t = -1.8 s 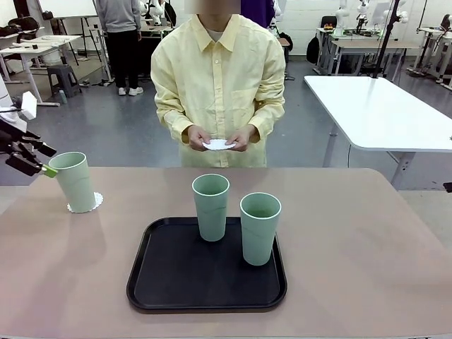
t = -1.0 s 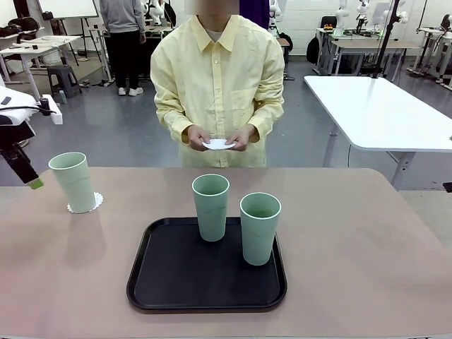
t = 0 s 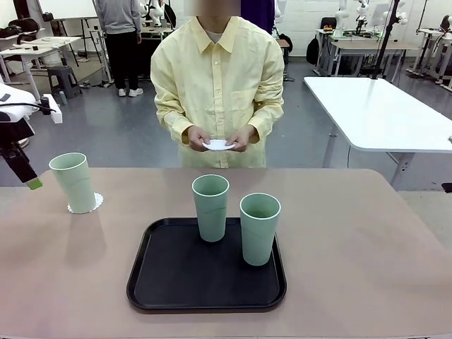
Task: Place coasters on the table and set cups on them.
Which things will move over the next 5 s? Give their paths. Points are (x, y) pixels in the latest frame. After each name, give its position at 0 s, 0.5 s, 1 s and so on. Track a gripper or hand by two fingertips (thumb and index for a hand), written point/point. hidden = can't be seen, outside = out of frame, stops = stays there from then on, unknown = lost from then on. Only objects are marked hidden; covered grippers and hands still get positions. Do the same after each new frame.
white paper coaster: (219, 145) (218, 145) (219, 145) (220, 145) (241, 149) (262, 153) (329, 192) (342, 201) stops
white paper coaster: (218, 145) (218, 145) (217, 145) (215, 144) (214, 144) (213, 143) (207, 143) (207, 142) (203, 142) (194, 142) (188, 142)
hand on the left: (209, 143)/(211, 147) (208, 143)/(210, 147) (208, 143)/(210, 148) (207, 143)/(210, 148) (206, 142)/(209, 147) (205, 141)/(209, 146) (199, 139)/(204, 146) (199, 140)/(205, 145) (195, 140)/(200, 145) (186, 140)/(191, 145) (179, 141)/(186, 146)
hand on the right: (226, 144)/(228, 148) (226, 145)/(228, 149) (227, 145)/(229, 150) (227, 145)/(230, 150) (250, 148)/(250, 153) (272, 151)/(270, 156) (332, 186)/(338, 183) (309, 168)/(315, 170) (248, 148)/(249, 153) (201, 141)/(197, 145) (196, 141)/(192, 146)
robot's left gripper: (36, 187)/(25, 165) (46, 189)/(30, 176) outside outside outside stops
robot's right gripper: (446, 187)/outside (446, 187)/outside (446, 187)/outside (446, 187)/outside (446, 187)/outside (446, 187)/outside (446, 187)/outside (446, 187)/outside (446, 188)/(451, 144) (426, 179)/(409, 156) (365, 170)/(352, 178)

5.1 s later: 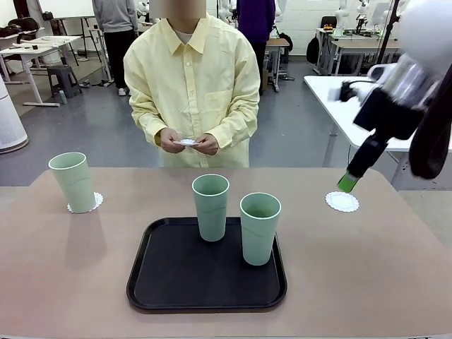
white paper coaster: (187, 142) (194, 143) (206, 141) (205, 140) (205, 140) (204, 138) stops
hand on the left: (178, 141)/(185, 146) (186, 141)/(191, 147) (197, 140)/(203, 145) (197, 139)/(202, 144) (197, 138)/(202, 143) (197, 136)/(201, 142) stops
hand on the right: (195, 141)/(191, 146) (202, 142)/(198, 147) (213, 141)/(209, 145) (212, 140)/(209, 144) (211, 139)/(208, 143) stops
robot's right gripper: (357, 175)/(344, 188) (346, 184)/(335, 203) (341, 170)/(335, 190) (334, 176)/(344, 201) (322, 205)/(338, 225) (327, 204)/(345, 224) (307, 209)/(326, 237) (282, 216)/(296, 242) (276, 216)/(290, 240) (268, 221)/(282, 245) (262, 225)/(276, 249)

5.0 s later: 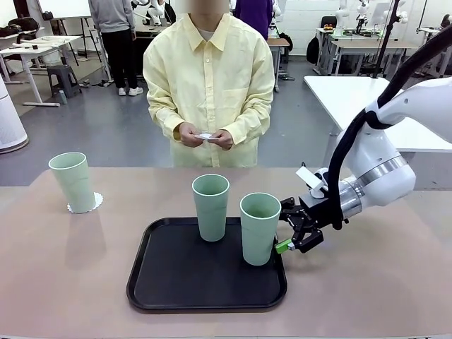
green plastic cup: (259, 229) (259, 229) (262, 225) (266, 218) (270, 212) (304, 168) (323, 151) (351, 139) (379, 133) (390, 131) (388, 135)
robot's right gripper: (262, 225)/(276, 249) (255, 230)/(270, 253) (247, 235)/(261, 257) (243, 238)/(256, 257) (254, 223)/(265, 241) (289, 175)/(299, 191) (292, 172)/(301, 188) (324, 155)/(331, 170) (374, 143)/(378, 154) stops

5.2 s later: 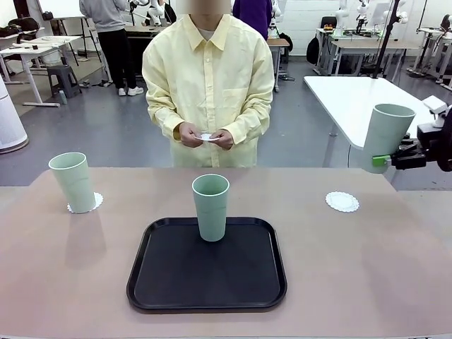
green plastic cup: (386, 138) (361, 155) (355, 168) (350, 175) (350, 177) stops
robot's right gripper: (367, 151)/(371, 162) (346, 165)/(352, 175) (340, 179)/(347, 189) (337, 184)/(343, 195) (335, 186)/(342, 198) (335, 186)/(343, 199) (336, 186)/(346, 201) (338, 186)/(348, 201) (343, 185)/(353, 200) (354, 184)/(363, 198) (382, 173)/(381, 182)

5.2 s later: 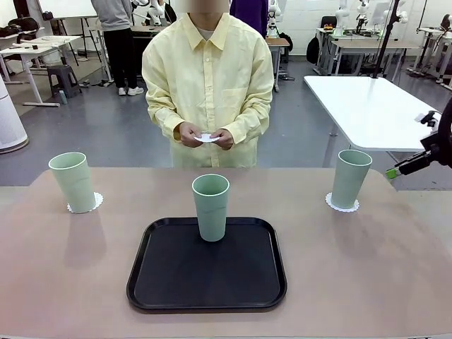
white paper coaster: (206, 138) (206, 138) (206, 138) (206, 138) (208, 138) (210, 139) (212, 140) (211, 141) (209, 141) (207, 162) hidden
hand on the left: (201, 136)/(203, 142) (199, 136)/(202, 141) (199, 136)/(202, 141) (200, 136)/(203, 142) (202, 136)/(204, 142) (204, 137)/(206, 143) (206, 138)/(208, 145) (205, 139)/(207, 145) (201, 140)/(203, 144) (196, 159)/(196, 164) (201, 179)/(197, 186)
robot's right gripper: (398, 169)/(389, 175) (434, 173)/(408, 174) outside/(420, 134) outside/(424, 128) outside/(424, 128) outside/(421, 131) (449, 159)/(443, 128) outside outside outside (450, 186)/outside

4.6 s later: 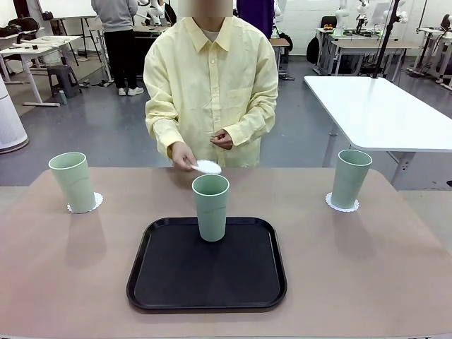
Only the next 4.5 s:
hand on the left: (196, 164)/(195, 169) (202, 183)/(198, 190) (209, 157)/(203, 162) outside outside outside outside outside outside outside
robot's right gripper: (451, 185)/outside (450, 186)/outside (450, 186)/outside (450, 186)/outside (450, 185)/outside outside (370, 142)/(374, 141) (312, 170)/(310, 189) (312, 170)/(309, 188) (304, 169)/(307, 189)

